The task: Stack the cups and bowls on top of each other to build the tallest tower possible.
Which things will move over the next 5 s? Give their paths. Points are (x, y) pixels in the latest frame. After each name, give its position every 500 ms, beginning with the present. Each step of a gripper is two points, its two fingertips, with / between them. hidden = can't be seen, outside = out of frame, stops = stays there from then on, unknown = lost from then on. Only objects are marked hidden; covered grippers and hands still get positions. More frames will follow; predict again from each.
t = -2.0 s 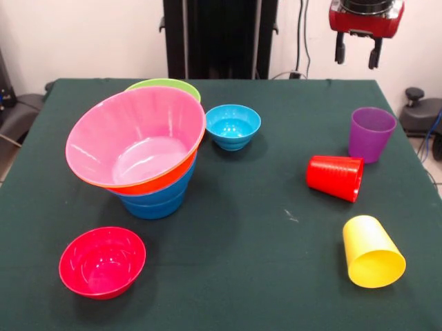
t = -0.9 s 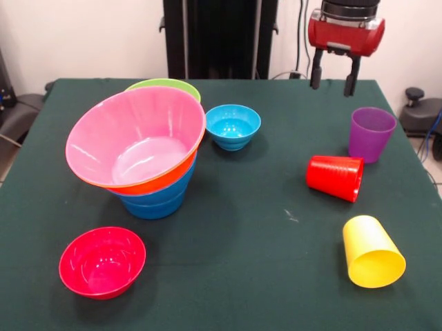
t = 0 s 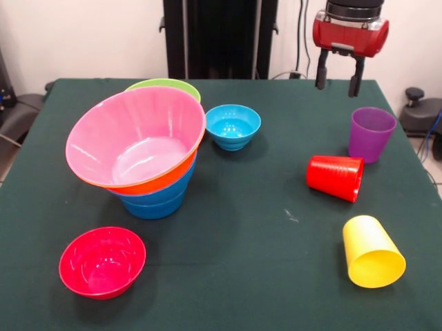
gripper: (348, 96)/(324, 90) (352, 97)/(328, 91) (355, 101)/(331, 95) (356, 110)/(333, 104) (361, 114)/(338, 107) (365, 117)/(343, 110) (357, 126)/(336, 119) (353, 136)/(331, 128) (349, 136)/(328, 128) (358, 137)/(336, 129) (386, 120)/(362, 115)

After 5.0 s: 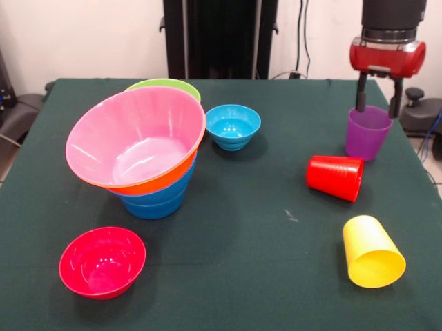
purple cup: (368, 132) (368, 132) (368, 132) (365, 132) (357, 129) (366, 134) (370, 134) (374, 123) (371, 99) (347, 83) (305, 78)
gripper: (390, 117)/(365, 112) (400, 104)/(376, 100) (374, 112)/(352, 105) (351, 133)/(331, 126) (346, 139)/(328, 131) (349, 139)/(347, 139) (351, 138)/(351, 138) (354, 131)/(354, 131) (350, 102)/(350, 102) (328, 90)/(328, 90) (283, 86)/(283, 86)

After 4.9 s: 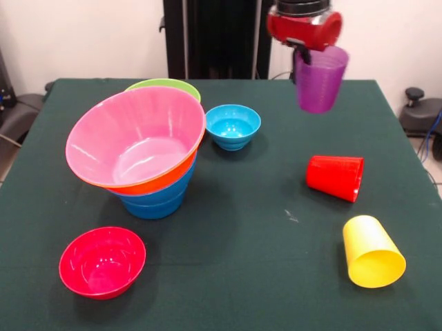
purple cup: (320, 79) (269, 76) (248, 61) (238, 48) (215, 45) (186, 46) (165, 50) (157, 62) (157, 79) (178, 92) (203, 113)
large pink bowl: (136, 137) (136, 137) (136, 137) (136, 137) (136, 137) (136, 137) (136, 137) (136, 137) (136, 137) (138, 136) (154, 133)
large orange bowl: (137, 143) (137, 143) (137, 143) (137, 143) (137, 143) (137, 143) (137, 143) (137, 143) (137, 143) (139, 143) (154, 140)
gripper: (297, 86)/(297, 86) (254, 83)/(254, 83) (229, 70)/(229, 70) (226, 55)/(226, 55) (205, 53)/(205, 53) (172, 54)/(172, 54) (150, 55)/(150, 55) (141, 68)/(141, 68) (141, 87)/(141, 87) (160, 99)/(160, 99) (188, 122)/(188, 122)

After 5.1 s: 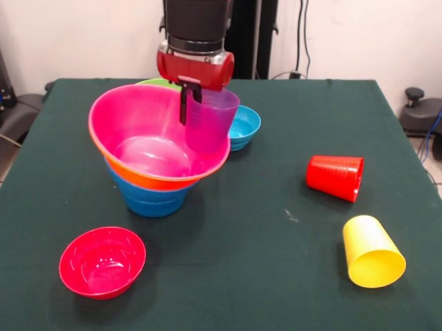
purple cup: (211, 119) (197, 120) (144, 75) (131, 65) (138, 65) (153, 87) (161, 118) (171, 126) (168, 127) (163, 115) (161, 115)
large pink bowl: (159, 132) (151, 137) (149, 138) (149, 138) (149, 138) (149, 138) (150, 137) (158, 123) (157, 126) (148, 134) (148, 134)
large orange bowl: (158, 139) (151, 144) (149, 146) (149, 146) (149, 146) (149, 146) (150, 144) (157, 133) (156, 137) (148, 143) (148, 143)
gripper: (192, 126)/(192, 126) (179, 126)/(179, 126) (129, 84)/(129, 84) (110, 68)/(110, 68) (122, 73)/(122, 73) (138, 94)/(138, 94) (153, 122)/(153, 122) (162, 130)/(162, 130) (159, 131)/(159, 131) (150, 124)/(150, 124) (147, 125)/(147, 125)

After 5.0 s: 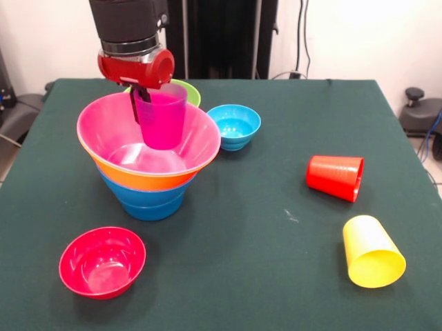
purple cup: (161, 115) (157, 117) (148, 124) (136, 137) (130, 148) (130, 148) (134, 143) (141, 133) (145, 132) (138, 137) (138, 137)
gripper: (147, 125)/(147, 125) (144, 126)/(144, 126) (133, 132)/(133, 132) (121, 148)/(121, 148) (119, 158)/(119, 158) (119, 158)/(119, 158) (121, 152)/(121, 152) (126, 140)/(126, 140) (129, 137)/(129, 137) (139, 142)/(117, 137) (126, 141)/(104, 136)

